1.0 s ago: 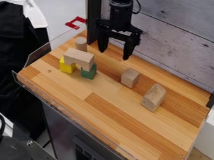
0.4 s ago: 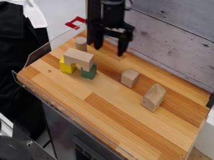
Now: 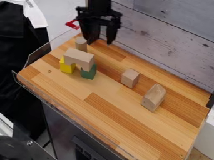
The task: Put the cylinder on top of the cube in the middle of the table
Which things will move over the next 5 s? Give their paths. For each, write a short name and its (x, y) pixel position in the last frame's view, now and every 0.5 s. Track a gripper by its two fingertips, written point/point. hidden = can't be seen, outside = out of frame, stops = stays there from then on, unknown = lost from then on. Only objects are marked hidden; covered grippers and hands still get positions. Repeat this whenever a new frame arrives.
wooden cylinder: (81, 45) (81, 45) (81, 45) (81, 45) (80, 45) (79, 37) (99, 29) (117, 52) (134, 74) (128, 67) (129, 58)
black robot gripper: (87, 39)/(109, 44) (74, 37)/(96, 41) (71, 39)/(91, 44) (70, 43)/(89, 47) (73, 48)/(86, 51) (72, 41)/(85, 44) (90, 33)/(105, 37) (108, 54)/(122, 59) (125, 74)/(138, 82) (118, 67)/(132, 74) (120, 60)/(133, 67)

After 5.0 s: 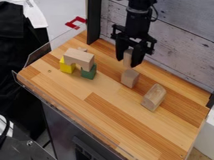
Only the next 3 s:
wooden cylinder: (129, 58) (129, 62) (129, 67) (129, 69) (129, 71) stops
black robot gripper: (120, 60)/(133, 67) (120, 64)/(134, 71) (120, 68)/(134, 75) (118, 69)/(135, 76) (115, 68)/(136, 77) (115, 43)/(139, 53) (112, 32)/(136, 43)

